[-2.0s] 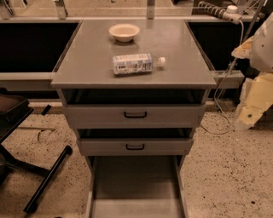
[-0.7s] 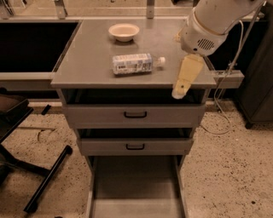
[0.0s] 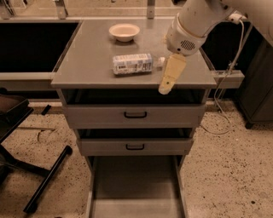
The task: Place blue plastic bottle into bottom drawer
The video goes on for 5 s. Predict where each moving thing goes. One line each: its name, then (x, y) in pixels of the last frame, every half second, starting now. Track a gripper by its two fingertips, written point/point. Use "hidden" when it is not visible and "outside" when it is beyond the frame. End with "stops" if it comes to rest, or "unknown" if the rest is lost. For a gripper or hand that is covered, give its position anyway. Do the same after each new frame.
clear plastic bottle with blue label: (137, 64) (137, 64) (137, 64) (137, 64) (137, 64) (137, 64) (138, 63) (138, 58) (140, 49) (139, 44) (138, 48)
gripper with yellow fingers: (163, 92)/(164, 41) (154, 86)/(153, 41) (144, 80)/(143, 41) (137, 76)/(136, 41) (136, 76)/(136, 43) (135, 75)/(136, 45) (134, 71)/(135, 52) (134, 67)/(135, 49) (135, 59)/(137, 39) (131, 57)/(135, 33) (128, 63)/(135, 36)

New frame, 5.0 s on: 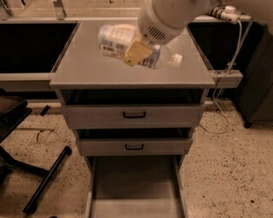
clear plastic bottle with blue label: (138, 48) (141, 89) (148, 130) (149, 148) (148, 152) (151, 172) (151, 183) (149, 185) (143, 189) (135, 195) (131, 199)
gripper with yellow fingers: (128, 63)/(135, 36) (132, 100)/(139, 79) (140, 139)/(146, 123) (141, 156)/(147, 141) (140, 160)/(147, 146) (144, 178)/(150, 165) (144, 189)/(150, 177) (142, 190)/(148, 178) (136, 195)/(142, 183) (129, 199)/(135, 188) (125, 204)/(131, 193)

